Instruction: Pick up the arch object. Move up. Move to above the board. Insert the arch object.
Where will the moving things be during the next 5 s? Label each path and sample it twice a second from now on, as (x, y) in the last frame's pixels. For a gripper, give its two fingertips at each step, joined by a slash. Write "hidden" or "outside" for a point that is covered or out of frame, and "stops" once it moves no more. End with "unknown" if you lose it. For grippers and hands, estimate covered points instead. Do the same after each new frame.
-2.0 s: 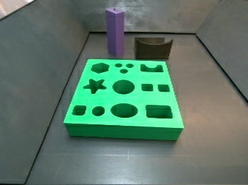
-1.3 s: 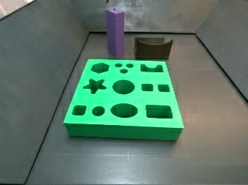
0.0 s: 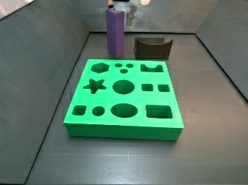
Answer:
purple arch block: (115, 32) (115, 32) (112, 32) (112, 31) (112, 31) (110, 32) (111, 30) (108, 18) (101, 8) (98, 2) (101, 2)
gripper: (129, 26)/(113, 18) (124, 31)/(109, 23) (117, 33)/(103, 25) (116, 32)/(109, 26) (115, 30)/(110, 26) (113, 32)/(107, 28) (114, 28)/(108, 24) (112, 13)/(106, 10) outside outside outside

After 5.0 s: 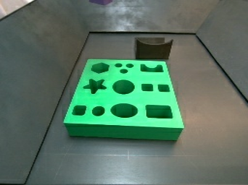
purple arch block: (101, 2) (108, 3) (118, 4) (120, 4) (127, 6) (143, 14) (156, 29) (160, 38) (158, 39) (159, 39) (156, 39)
gripper: outside outside outside outside outside outside (166, 21)/(149, 20) (172, 36)/(157, 35) (164, 37)/(149, 36) (167, 37)/(151, 37) (167, 37)/(152, 37)

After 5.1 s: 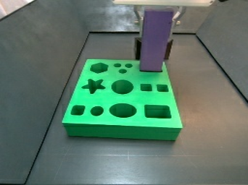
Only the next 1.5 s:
purple arch block: (155, 39) (154, 46) (154, 52) (153, 58)
gripper: (164, 37)/(149, 37) (163, 38)/(148, 37) (161, 49)/(147, 49) (161, 57)/(147, 57)

